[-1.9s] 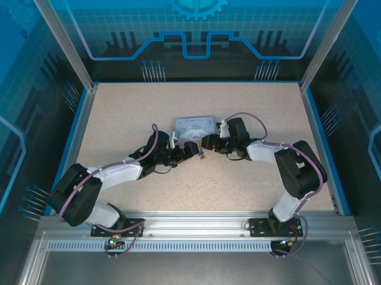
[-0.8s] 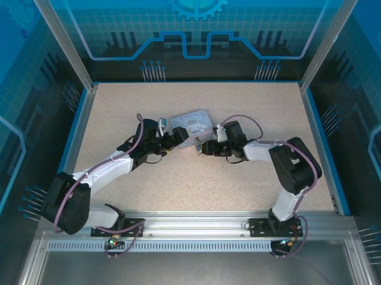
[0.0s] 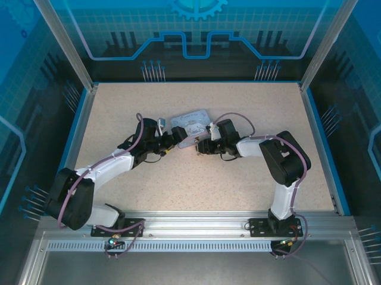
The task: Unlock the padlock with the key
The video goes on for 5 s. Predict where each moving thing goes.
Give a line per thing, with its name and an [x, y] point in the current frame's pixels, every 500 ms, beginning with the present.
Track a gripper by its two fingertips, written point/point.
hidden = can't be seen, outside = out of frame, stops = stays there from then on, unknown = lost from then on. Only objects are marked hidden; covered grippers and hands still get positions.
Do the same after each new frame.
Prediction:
small silver key: [199, 153] [198, 154] [196, 153] [194, 153] [191, 151] [190, 150] stops
robot's left gripper: [174, 145]/[187, 135] [174, 145]/[187, 135] [174, 145]/[186, 135] [174, 145]/[186, 135] [173, 144]/[185, 134] [173, 144]/[185, 134] [167, 138]/[181, 128] [160, 140]/[177, 133] stops
robot's right gripper: [198, 148]/[201, 148] [199, 148]/[200, 148] [198, 148]/[201, 148] [195, 150]/[199, 150] [193, 148]/[199, 148] [192, 149]/[196, 149] [195, 149]/[195, 149] [195, 152]/[198, 152] [191, 148]/[197, 149] [189, 145]/[195, 146] [190, 143]/[197, 145]

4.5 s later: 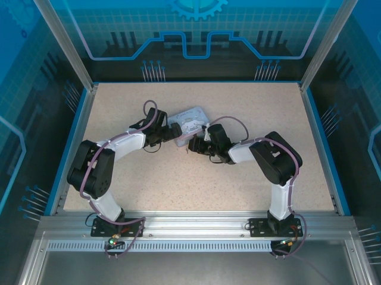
small blue padlock: [192, 144] [191, 144] [191, 144] [191, 144] [192, 144] [192, 145] [192, 143] [193, 141] [195, 141] [198, 140] [202, 139]
small silver key: [188, 149] [187, 149] [187, 149] [187, 149] [188, 149] [188, 149] [186, 147] [189, 144] [191, 144] [193, 144] [197, 142]
robot's right gripper: [189, 145]/[195, 146] [190, 143]/[197, 145] [188, 142]/[193, 143] [190, 144]/[193, 145] [192, 146]/[192, 146] [194, 146]/[194, 147] [193, 144]/[193, 144] [196, 141]/[196, 141] [198, 140]/[198, 140] [200, 140]/[201, 140] [204, 138]/[205, 139]

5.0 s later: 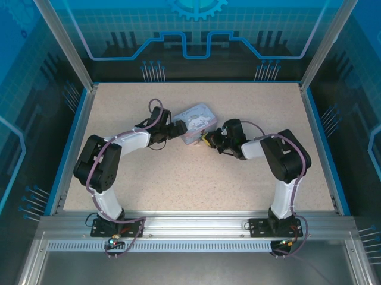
light blue tin box: [196, 124] [198, 124] [199, 125] [202, 125] stops
small blue padlock: [202, 139] [205, 138] [207, 140] [210, 139] [211, 139] [213, 138] [214, 138] [218, 136] [225, 135] [228, 137] [219, 151]
small silver key: [197, 142] [200, 142] [203, 144] [207, 145] [208, 145] [209, 144] [210, 143] [214, 140] [221, 138] [224, 141] [216, 156]
robot's left gripper: [166, 136]/[182, 130] [167, 136]/[182, 129] [166, 137]/[182, 131] [157, 147]/[175, 141] [171, 118]/[190, 115] [174, 122]/[194, 125] [176, 121]/[195, 125] [178, 122]/[196, 126] [177, 122]/[196, 125] [176, 122]/[196, 126] [168, 116]/[190, 117]
robot's right gripper: [204, 138]/[205, 139] [207, 138]/[207, 138] [210, 140]/[210, 141] [212, 140]/[212, 141] [213, 140]/[213, 140] [214, 139]/[214, 139] [217, 139]/[217, 139] [219, 134]/[219, 135] [226, 136]/[226, 136] [229, 140]/[230, 140] [223, 150]/[223, 150]

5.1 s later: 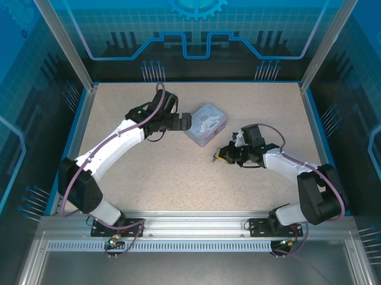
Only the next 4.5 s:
small blue padlock: [217, 155] [217, 160] [217, 166] stops
small silver key: [214, 160] [214, 165] [215, 171] stops
robot's left gripper: [165, 121]/[186, 121] [158, 131]/[180, 129] [156, 132]/[178, 130] [148, 131]/[171, 129] [126, 129]/[150, 129] [122, 134]/[144, 134] [121, 133]/[142, 131] stops
robot's right gripper: [218, 156]/[218, 156] [212, 167]/[212, 167] [217, 166]/[224, 171] [234, 149]/[249, 159] [266, 134]/[286, 144] [268, 135]/[289, 144] [265, 136]/[286, 143] [261, 133]/[282, 137] [249, 132]/[269, 131] [248, 132]/[268, 130]

